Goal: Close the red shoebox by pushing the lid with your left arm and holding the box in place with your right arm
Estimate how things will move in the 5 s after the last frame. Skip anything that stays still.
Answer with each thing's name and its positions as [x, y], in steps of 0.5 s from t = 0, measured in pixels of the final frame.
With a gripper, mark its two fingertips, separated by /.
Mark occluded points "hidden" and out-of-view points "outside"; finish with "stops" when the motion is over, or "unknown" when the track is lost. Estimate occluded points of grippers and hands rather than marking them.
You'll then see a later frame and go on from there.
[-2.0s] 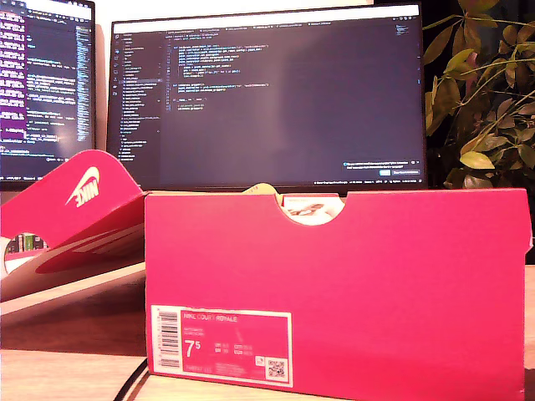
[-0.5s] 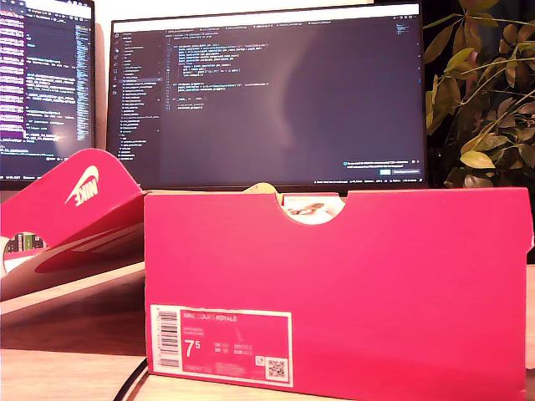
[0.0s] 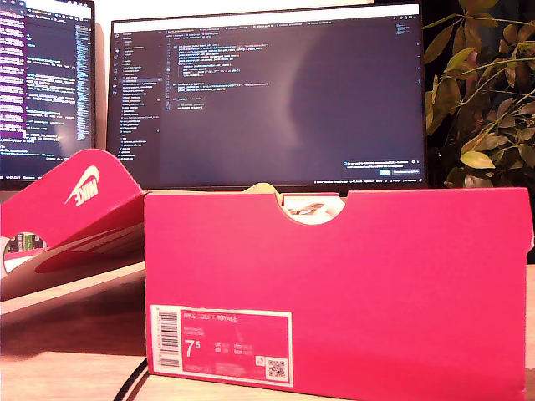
red Nike shoebox: [299, 279] [299, 279] [299, 279] [296, 278] [293, 278] [301, 277] [308, 277] [309, 278] [315, 275] [305, 264] [295, 249]
left gripper: outside outside [27, 203]/[32, 200] [26, 224]/[31, 220] [25, 244]/[30, 241] [33, 251]/[38, 247] [39, 250]/[44, 246] [45, 259]/[50, 256] [53, 249]/[58, 245] [73, 181]/[77, 176] [104, 107]/[107, 102]
right gripper: outside outside [513, 195]/[519, 197] [484, 207]/[491, 210] [456, 219]/[463, 222] [432, 197]/[439, 200] [454, 192]/[461, 195] [454, 241]/[460, 243] [444, 261]/[450, 263] [442, 259]/[448, 261] [439, 258]/[446, 260]

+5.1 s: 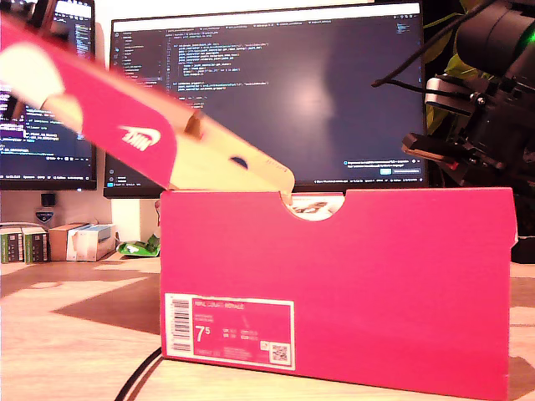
red Nike shoebox: [294, 246] [314, 249] [331, 246] [335, 271] [339, 291] stops
left gripper: [110, 95]/[114, 90] [197, 28]/[200, 23] [264, 19]/[267, 15] [241, 74]/[246, 69] [221, 120]/[227, 115] [215, 124]/[221, 119] outside outside [17, 58]/[21, 53] outside outside
right gripper: [439, 257]/[446, 260] [420, 249]/[426, 251] [488, 145]/[496, 147] [447, 153]/[454, 155] [411, 164]/[418, 167] [401, 195]/[408, 198] outside outside outside outside outside

